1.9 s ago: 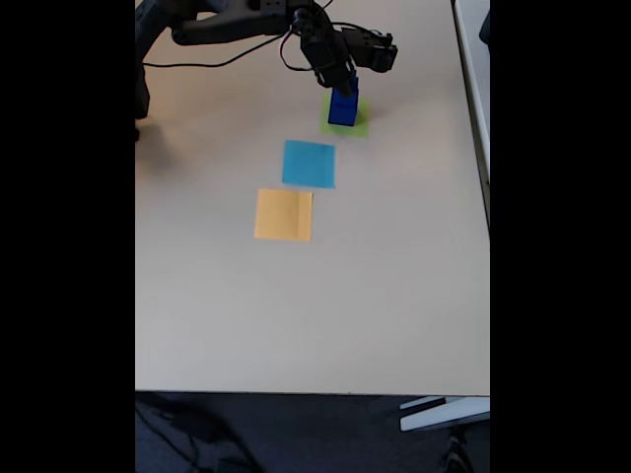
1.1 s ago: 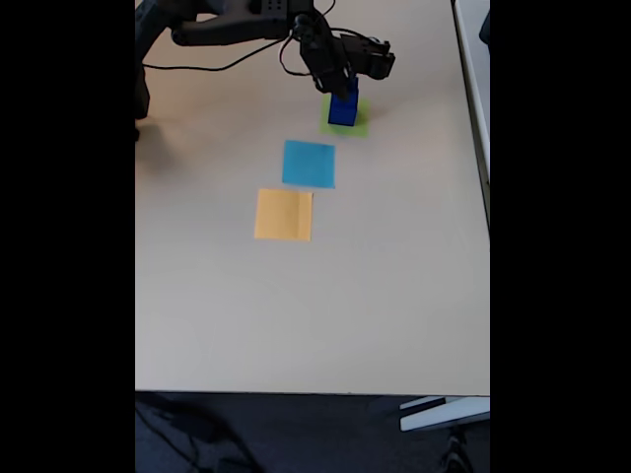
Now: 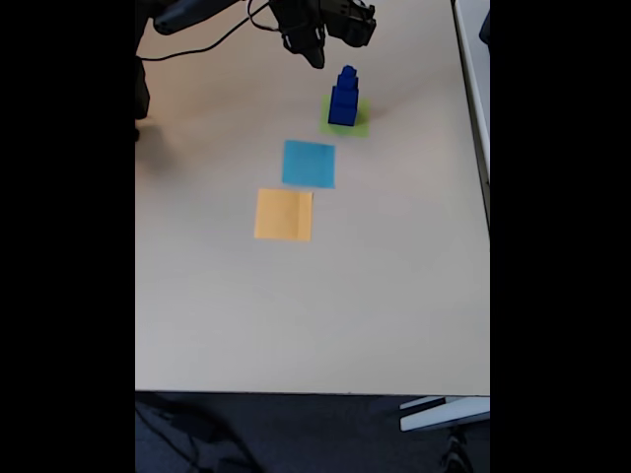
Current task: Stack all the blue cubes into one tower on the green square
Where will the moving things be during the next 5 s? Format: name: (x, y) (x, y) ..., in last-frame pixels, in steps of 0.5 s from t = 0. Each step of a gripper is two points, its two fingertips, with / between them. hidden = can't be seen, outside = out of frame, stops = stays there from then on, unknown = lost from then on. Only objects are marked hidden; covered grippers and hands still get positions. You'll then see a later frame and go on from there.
gripper: (324, 67)/(324, 67) (322, 48)/(322, 48) (323, 52)/(323, 52) (327, 57)/(327, 57) (334, 56)/(334, 56) (337, 53)/(337, 53) (338, 53)/(338, 53) (339, 53)/(339, 53) (338, 53)/(338, 53) (339, 55)/(339, 55) (334, 45)/(334, 45)

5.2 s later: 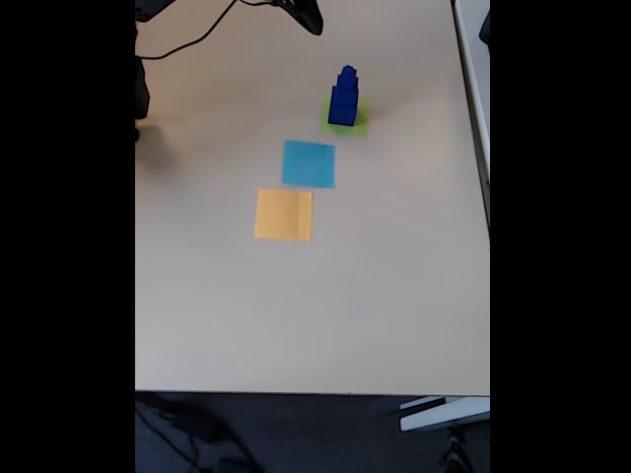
gripper: (320, 35)/(320, 35) (266, 21)/(266, 21) (251, 35)/(251, 35) (241, 56)/(241, 56) (233, 82)/(233, 82) (221, 116)/(221, 116) stops

